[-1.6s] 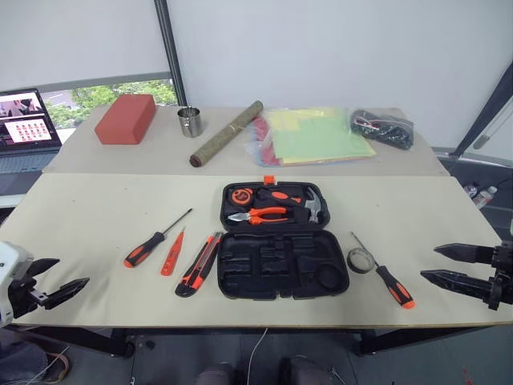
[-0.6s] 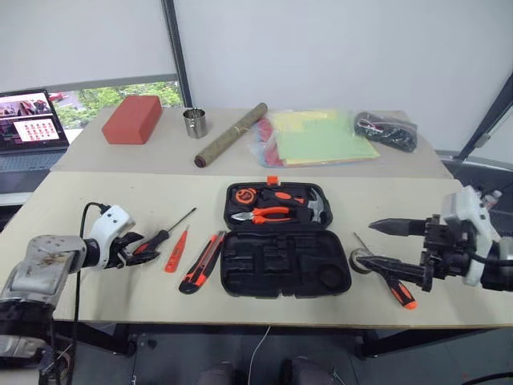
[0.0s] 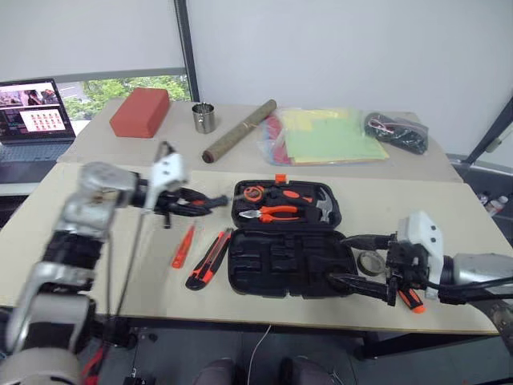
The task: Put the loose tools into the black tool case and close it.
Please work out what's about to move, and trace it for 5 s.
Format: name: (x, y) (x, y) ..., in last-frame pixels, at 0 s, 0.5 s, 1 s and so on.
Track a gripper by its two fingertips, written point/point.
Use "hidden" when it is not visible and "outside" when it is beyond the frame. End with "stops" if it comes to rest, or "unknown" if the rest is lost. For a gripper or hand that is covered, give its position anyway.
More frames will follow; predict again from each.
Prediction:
black and orange screwdriver: (215, 202) (239, 217) (264, 232) (273, 238) (274, 237) (274, 236) (276, 236) (280, 238) (284, 239) (281, 238) (279, 235)
left gripper: (206, 197)/(212, 212) (232, 212)/(234, 225) (258, 227)/(256, 238) (273, 230)/(270, 235) (279, 236)/(276, 240) (279, 228)/(276, 233) (276, 227)/(272, 231) (281, 228)/(277, 232) (287, 232)/(283, 236) (289, 238)/(285, 243) (286, 237)/(282, 241)
right gripper: (339, 241)/(327, 276) (342, 240)/(327, 273) (344, 238)/(327, 270) (349, 238)/(329, 268) (365, 239)/(342, 267) (370, 238)/(345, 265) (359, 234)/(336, 260) (357, 235)/(334, 260) stops

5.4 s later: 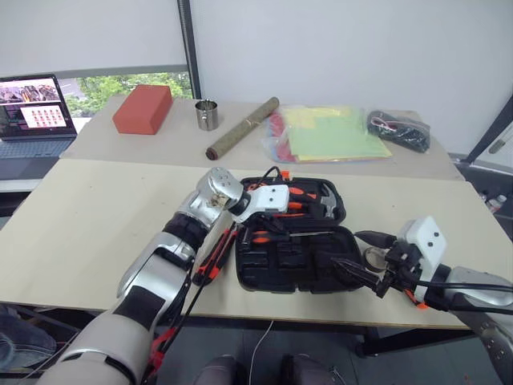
black and orange screwdriver: (282, 236) (282, 236) (279, 235) (276, 235) (274, 235) (273, 235) (273, 235) (272, 235) (266, 235) (273, 236) (273, 235)
black and orange screwdriver: (402, 278) (401, 277) (399, 275) (400, 273) (391, 258) (356, 251) (321, 244) (313, 244) (305, 244) (312, 245) (311, 244)
orange voltage tester pen: hidden hidden (188, 244) (185, 246) (182, 246) (181, 246) (181, 246) (180, 246) (175, 248) (182, 246) (181, 246)
orange and black utility knife: (215, 256) (216, 255) (214, 255) (211, 258) (209, 258) (208, 258) (208, 258) (207, 258) (202, 259) (208, 258) (208, 258)
roll of black tape: (375, 259) (374, 258) (372, 257) (369, 256) (368, 254) (368, 255) (369, 255) (368, 255) (361, 253) (370, 257) hidden
black tool case: (297, 236) (296, 235) (294, 235) (292, 235) (290, 234) (289, 234) (289, 234) (288, 234) (282, 234) (289, 235) (288, 235)
left gripper: (288, 230)/(285, 234) (289, 233)/(286, 237) (259, 209)/(252, 237) (247, 212)/(242, 248) (238, 216)/(233, 253) (234, 215)/(230, 251) (231, 213)/(227, 250) (229, 212)/(227, 249) (224, 213)/(222, 249) (121, 249)/(144, 268) (157, 245)/(173, 253)
right gripper: (354, 233)/(330, 258) (357, 237)/(334, 261) (411, 273)/(378, 284) (415, 281)/(395, 285) (400, 257)/(387, 267) (360, 237)/(351, 256) (321, 217)/(316, 244) (303, 236)/(303, 241) (289, 237)/(292, 242) (285, 212)/(281, 248) (283, 217)/(275, 254)

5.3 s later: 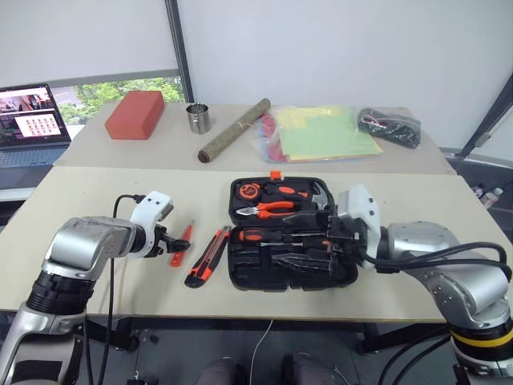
orange voltage tester pen: (181, 245) (205, 245) (241, 249) (265, 251) stops
orange and black utility knife: (208, 257) (208, 257) (208, 257) (209, 256) (211, 255) (212, 255) (212, 255) (214, 254) (216, 254) (210, 246) (199, 233)
left gripper: (178, 243)/(191, 245) (203, 240)/(209, 246) (240, 243)/(240, 252) (264, 246)/(261, 256) (264, 238)/(262, 251) (264, 227)/(264, 242) (266, 243)/(265, 250) (237, 249)/(245, 259) (200, 252)/(219, 268) (187, 247)/(204, 263) (190, 236)/(198, 247)
right gripper: (282, 220)/(272, 257) (290, 228)/(279, 264) (299, 235)/(287, 270) (306, 239)/(293, 271) (306, 239)/(294, 266) (314, 230)/(296, 261) (315, 225)/(298, 255) (307, 230)/(294, 262) (296, 236)/(288, 273) (294, 244)/(288, 283) (299, 253)/(293, 294)

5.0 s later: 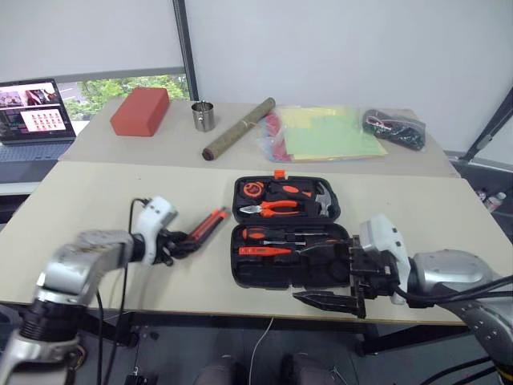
orange and black utility knife: (199, 233) (249, 249) (282, 273) (283, 272) (282, 272) (281, 271) (279, 270) (279, 270) (280, 271) (280, 271) (278, 278)
roll of black tape: hidden hidden (374, 257) (375, 257) (375, 257) (374, 257) (372, 256) (365, 258) (355, 263) (345, 267) (342, 276)
left gripper: (190, 236)/(198, 247) (234, 242)/(236, 261) (269, 262)/(266, 286) (273, 259)/(270, 275) (274, 264)/(270, 271) (271, 254)/(266, 266) (264, 216)/(257, 243) (261, 206)/(254, 239) (261, 214)/(253, 249) (261, 221)/(253, 258) (251, 234)/(244, 263)
right gripper: (299, 253)/(293, 294) (314, 256)/(304, 297) (327, 258)/(313, 298) (333, 256)/(318, 294) (333, 253)/(318, 291) (349, 254)/(332, 288) (388, 256)/(368, 284) (390, 259)/(373, 283) (366, 263)/(356, 284) (342, 267)/(340, 284) (339, 272)/(337, 286)

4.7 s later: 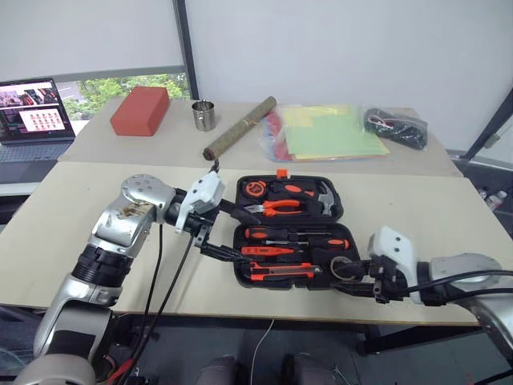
black and orange screwdriver: (277, 233) (274, 243) (271, 253) (268, 259) (268, 260) (267, 259) (270, 244) (267, 224) (260, 229) hidden hidden
black and orange screwdriver: (316, 243) (313, 255) (311, 266) (309, 274) (309, 275) (307, 274) (309, 255) (301, 237) (292, 241) hidden hidden
orange voltage tester pen: (270, 251) (265, 262) (260, 272) (256, 280) (256, 281) (256, 279) (260, 261) (255, 239) (246, 239) hidden hidden
orange and black utility knife: (281, 271) (276, 283) (271, 295) (268, 305) (268, 305) (267, 304) (272, 282) (263, 259) (250, 257) hidden hidden
roll of black tape: (343, 268) (341, 282) (339, 296) (337, 307) (337, 308) (336, 306) (339, 281) (325, 264) (311, 269) hidden hidden
black tool case: (294, 233) (291, 244) (288, 254) (285, 262) (285, 262) (285, 261) (289, 237) (285, 213) (274, 240) (282, 243) (290, 246)
left gripper: (261, 223)/(252, 260) (244, 241)/(238, 266) (227, 259)/(224, 272) (217, 265)/(215, 269) (228, 216)/(227, 221) (236, 213)/(234, 218) (229, 195)/(228, 200) (228, 172)/(228, 178) (169, 208)/(184, 217) (199, 213)/(209, 220) (229, 218)/(234, 223)
right gripper: (335, 270)/(332, 286) (342, 273)/(341, 286) (350, 276)/(350, 286) (351, 273)/(352, 280) (341, 233)/(341, 239) (332, 219)/(332, 225) (339, 199)/(339, 204) (350, 188)/(347, 192) (392, 219)/(366, 237) (375, 234)/(358, 246) (357, 249)/(350, 255)

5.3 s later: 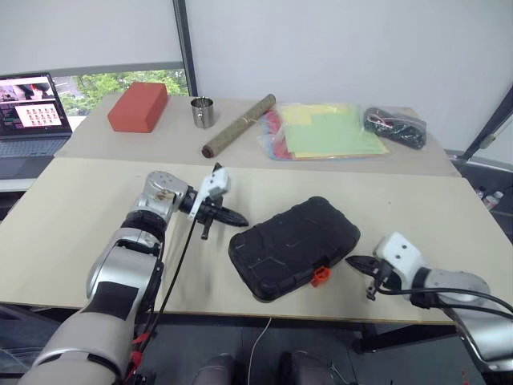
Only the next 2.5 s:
black tool case: (294, 248) (294, 248) (290, 245) (285, 242) stops
left gripper: (247, 221)/(248, 225) (280, 234)/(279, 238) (291, 237)/(288, 241) (293, 235)/(289, 239) (265, 226)/(261, 235) (216, 217)/(216, 235)
right gripper: (347, 257)/(345, 260) (330, 280)/(328, 282) (320, 273)/(318, 277) (315, 265)/(313, 269) (331, 267)/(326, 276) (362, 260)/(356, 282)

